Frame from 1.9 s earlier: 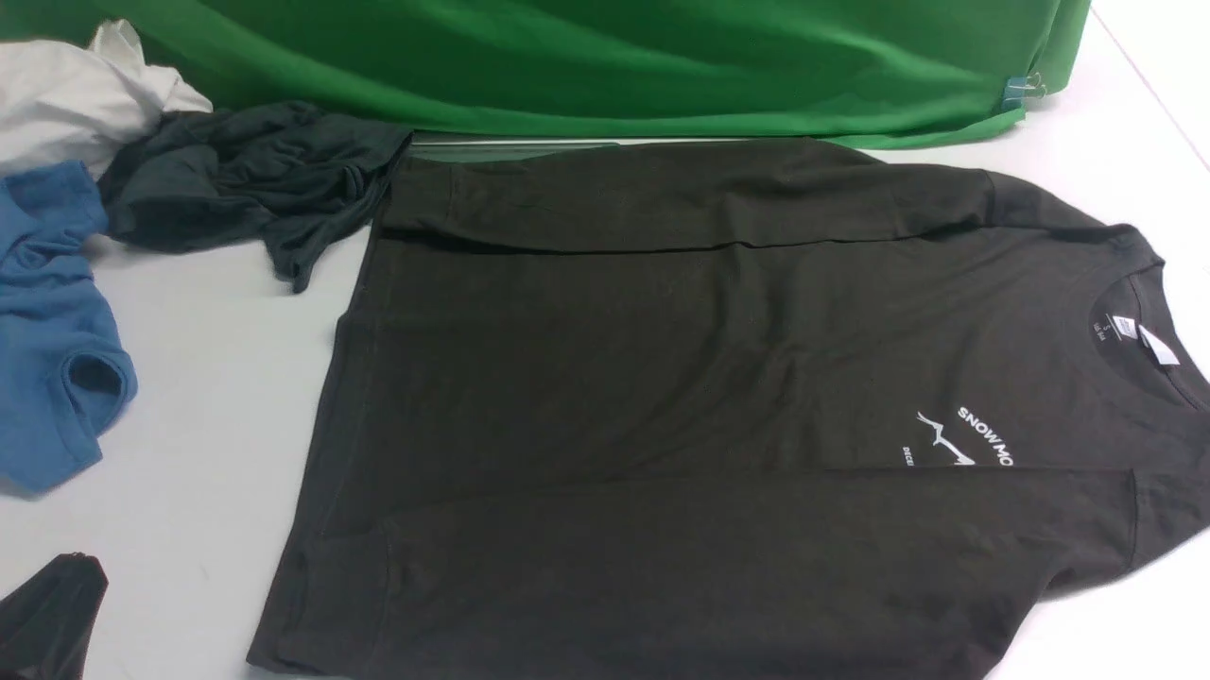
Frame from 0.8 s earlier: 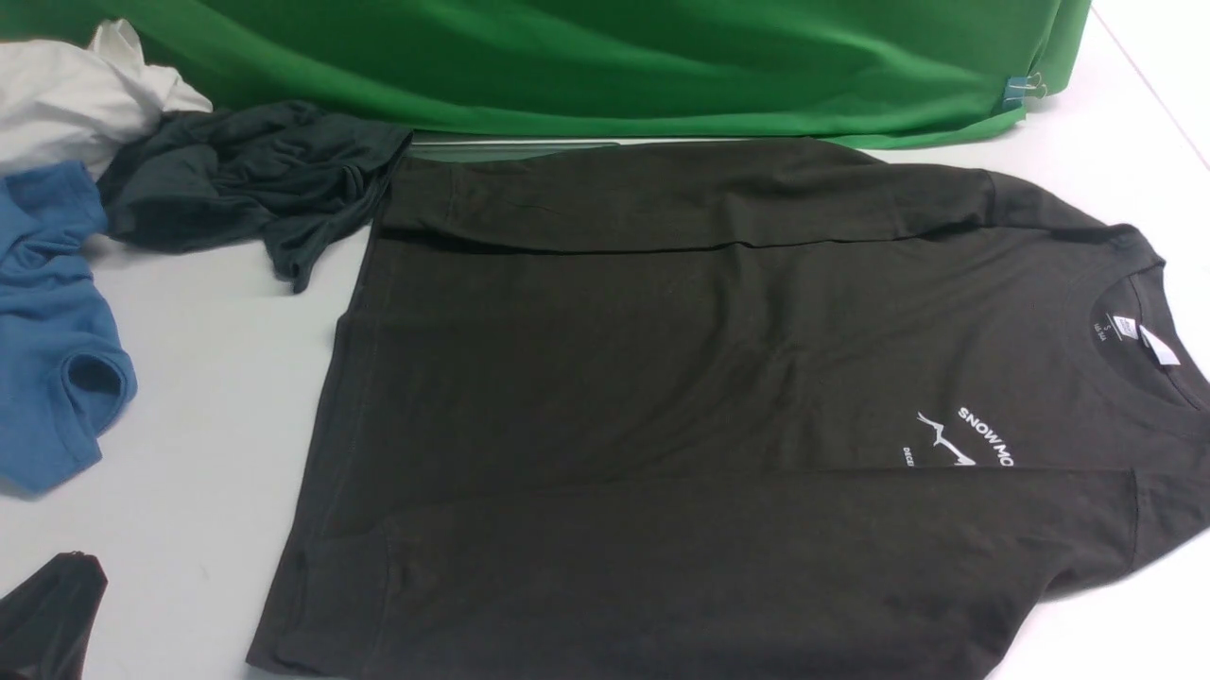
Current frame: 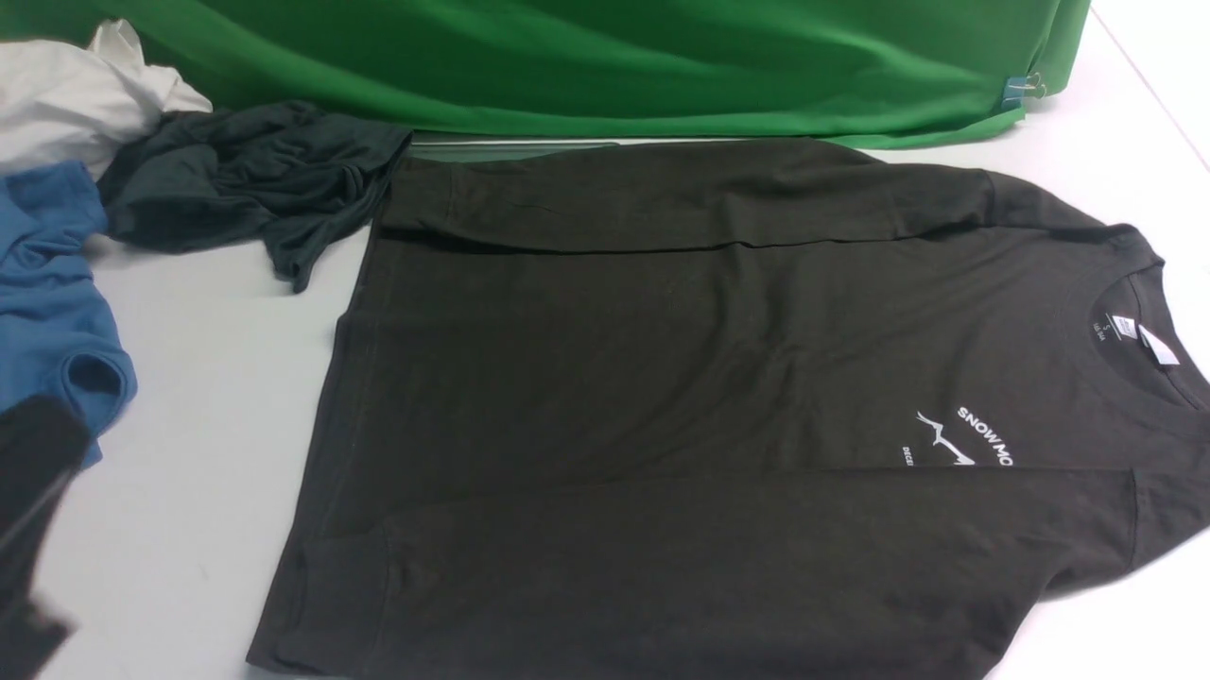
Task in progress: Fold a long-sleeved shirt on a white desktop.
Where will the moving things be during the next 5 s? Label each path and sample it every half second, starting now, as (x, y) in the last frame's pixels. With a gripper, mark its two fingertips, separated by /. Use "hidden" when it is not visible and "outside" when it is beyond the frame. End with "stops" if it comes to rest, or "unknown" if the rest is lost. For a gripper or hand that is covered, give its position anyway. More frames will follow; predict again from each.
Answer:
robot's left gripper: (42, 426)/(46, 426) (283, 428)/(286, 429) (434, 523)/(436, 525) (396, 534)/(405, 542) (347, 539)/(374, 572) (310, 514)/(338, 547) (324, 526)/(348, 550) (335, 551)/(342, 558) (332, 513)/(336, 517) (330, 490)/(334, 494) (347, 427)/(352, 431)
robot's right gripper: outside outside outside outside outside outside outside outside outside (1147, 565)/(1174, 522) (1055, 513)/(1083, 475)

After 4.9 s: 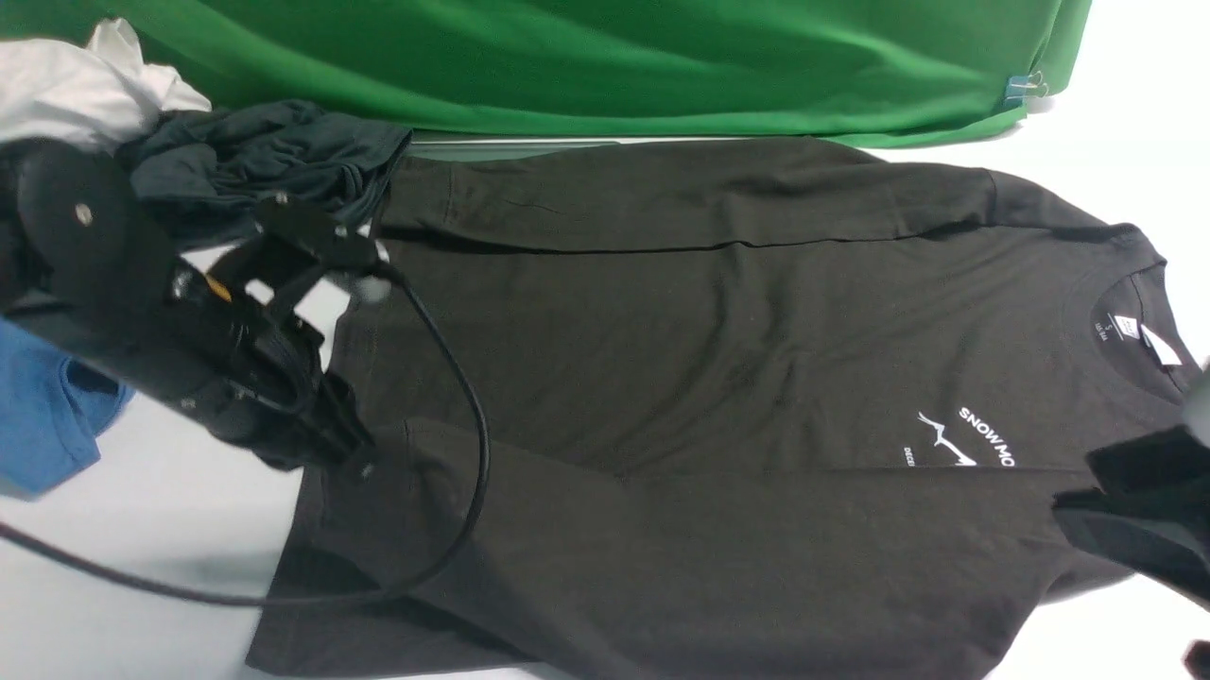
robot's left gripper: (350, 452)/(354, 456) (341, 423)/(345, 426) (341, 423)/(345, 426) (343, 412)/(347, 415) (342, 416)/(346, 419) (346, 334)/(350, 337) (359, 358)/(363, 362) (344, 402)/(349, 405) (343, 398)/(348, 401) (356, 332)/(360, 335) (391, 293)/(398, 297)
robot's right gripper: (1078, 522)/(1106, 483) (926, 486)/(950, 450) (812, 487)/(828, 439) (795, 480)/(802, 459) (810, 459)/(811, 456) (815, 382)/(817, 380) (802, 405)/(817, 379) (788, 471)/(809, 431) (792, 460)/(794, 457) (811, 386)/(814, 384) (796, 342)/(818, 319)

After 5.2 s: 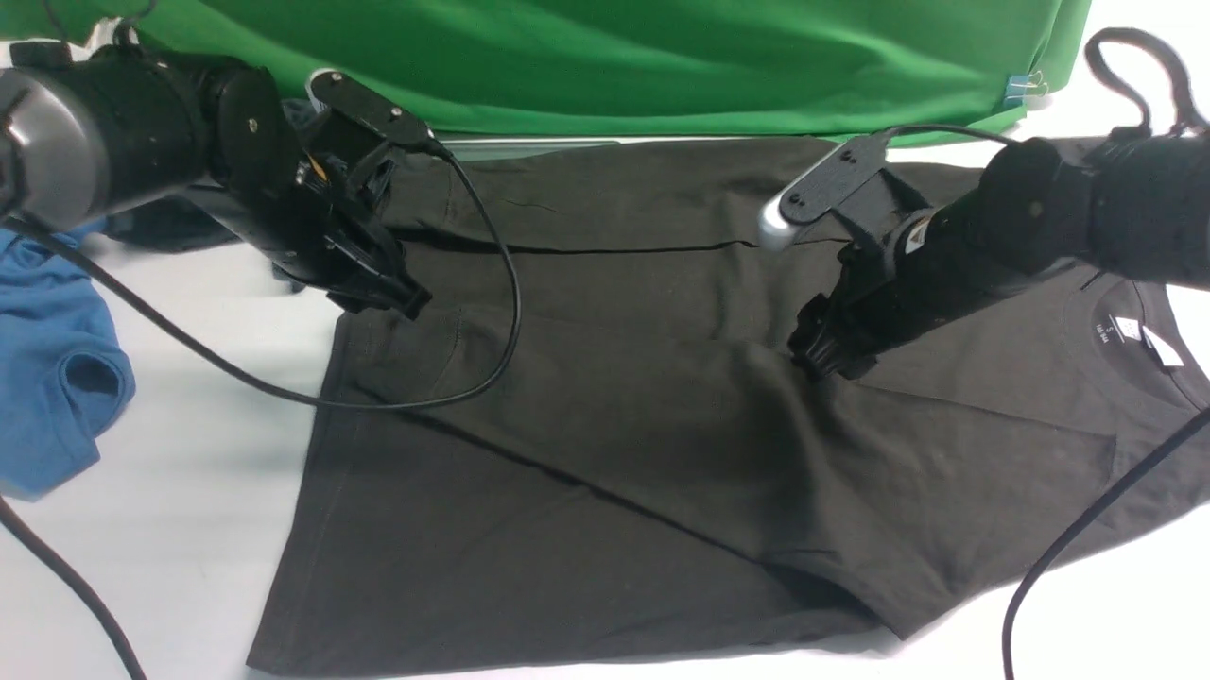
robot's left gripper: (370, 277)/(392, 292) (379, 215)/(385, 221) (408, 189)/(418, 232) (426, 186)/(433, 218) (412, 194)/(412, 197) (401, 160)/(402, 163) (409, 160)/(410, 163) (413, 121)/(414, 125) (396, 159)/(397, 163) (405, 222)/(406, 225) (400, 147)/(401, 151)
robot's right gripper: (797, 347)/(835, 313) (907, 375)/(933, 352) (994, 276)/(1026, 249) (991, 276)/(1024, 249) (911, 239)/(938, 214) (795, 300)/(823, 237) (781, 295)/(803, 240) (790, 250)/(798, 228) (793, 242)/(794, 241) (791, 309)/(795, 295) (760, 310)/(774, 260)

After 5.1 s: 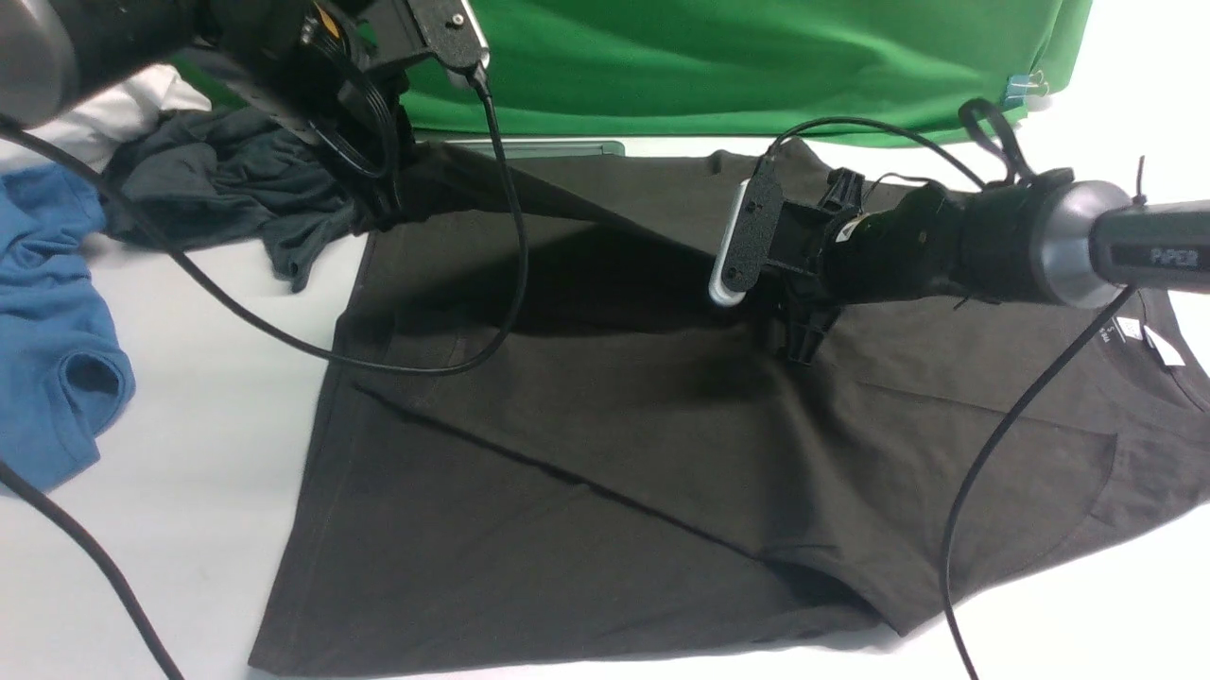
dark long-sleeved shirt: (711, 400) (710, 401) (709, 402) (709, 402) (709, 402) (708, 402) (704, 404) (694, 426) (688, 445) stops
robot's left gripper: (400, 148)/(401, 151) (387, 204)/(388, 208) (385, 248)/(387, 251) (373, 321)/(393, 377) (389, 539)/(391, 588) (326, 587)/(311, 666) (307, 618)/(288, 670) (282, 672)/(281, 677) (283, 655)/(284, 661) (294, 641)/(295, 647) (278, 666)/(280, 672)
robot's right gripper: (761, 302)/(774, 256) (767, 270)/(768, 266) (759, 300)/(775, 254) (815, 257)/(846, 197) (966, 277)/(1019, 226) (910, 290)/(962, 237) (908, 325)/(959, 274) (950, 362)/(993, 328) (989, 642)/(1002, 556) (1037, 597)/(1053, 516) (1057, 592)/(1057, 586)

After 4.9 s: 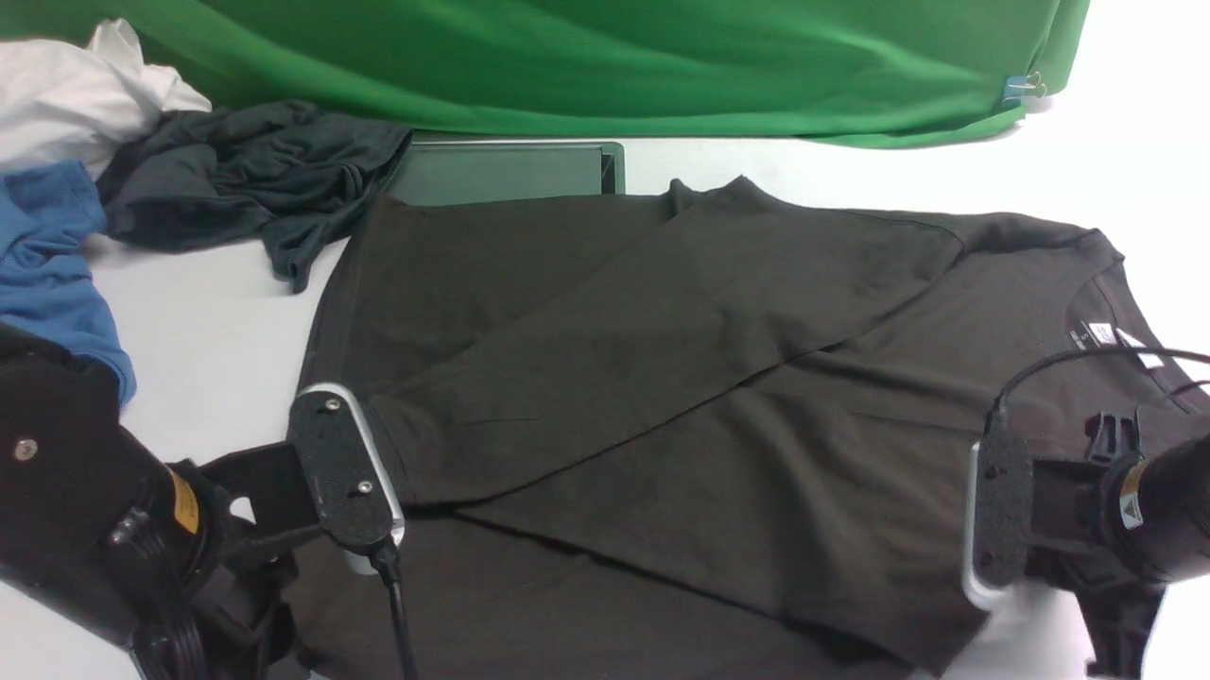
dark long-sleeved shirt: (688, 450) (726, 417) (703, 361) (698, 314) (700, 286) (701, 277) (696, 273) (692, 268) (682, 265) stops
robot's left gripper: (285, 659)/(286, 665) (259, 523)/(263, 527) (272, 316)/(277, 318) (315, 213)/(319, 215) (359, 169)/(363, 170) (367, 162)/(396, 177) (450, 217)/(453, 218) (524, 333)/(526, 334) (512, 328)/(514, 329) (482, 315)/(483, 317) (461, 357)/(462, 359)
robot's right gripper: (1048, 580)/(1048, 572) (1067, 530)/(1068, 525) (989, 329)/(992, 324) (955, 218)/(958, 214) (914, 190)/(917, 187) (907, 189)/(953, 161) (804, 240)/(806, 239) (757, 208)/(758, 207) (835, 91)/(852, 86) (991, 222)/(1010, 219) (1015, 183)/(1053, 178)

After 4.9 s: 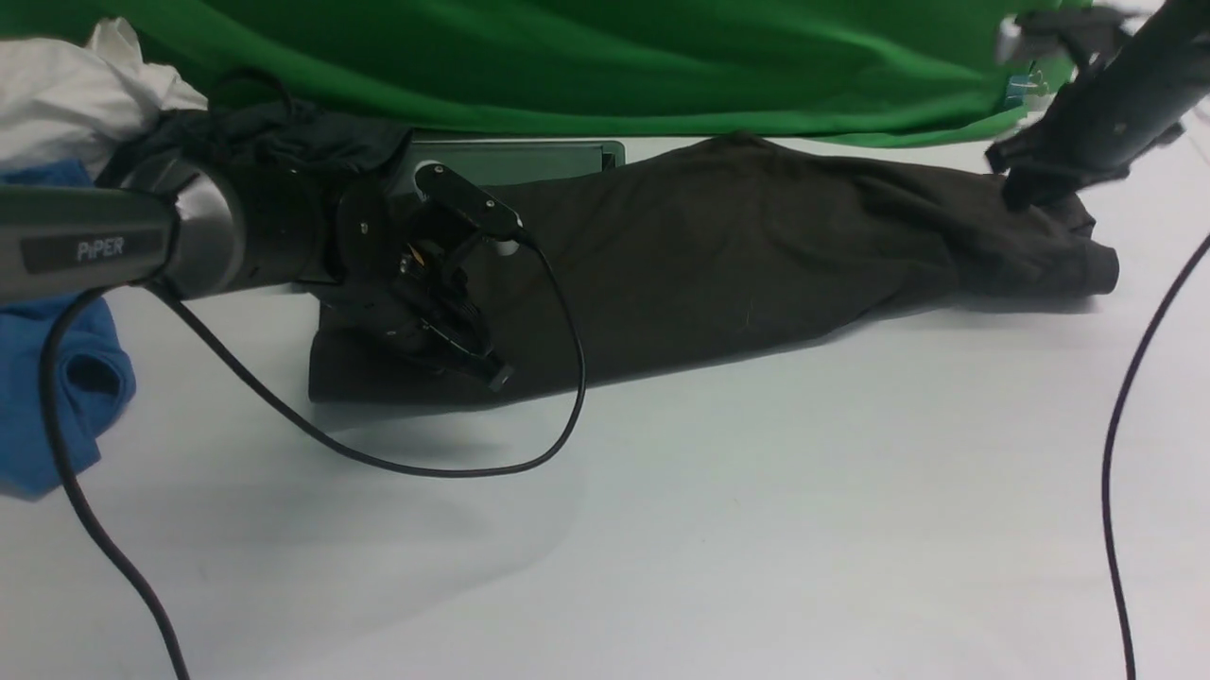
dark long-sleeved shirt: (677, 263) (677, 263) (675, 263) (678, 263) (683, 261) (690, 257) (686, 263) (683, 263) (686, 281) (823, 311) (842, 295)
robot's left gripper: (461, 359)/(463, 360) (459, 357)/(460, 359) (459, 356)/(461, 358) (459, 356)/(461, 357) (457, 355)/(459, 357) (457, 355)/(458, 357) (457, 355)/(458, 356) (458, 355)/(459, 356) (431, 278)/(433, 280) (313, 116)/(316, 118) (185, 150)/(189, 153)
robot's right gripper: (1006, 203)/(1033, 199) (1027, 222)/(1078, 221) (1004, 224)/(1053, 223) (1028, 228)/(1032, 228) (1050, 174)/(1054, 173) (1059, 106)/(1068, 102) (1078, 172)/(1147, 173) (1010, 216)/(1070, 227) (1054, 253)/(1063, 254) outside outside

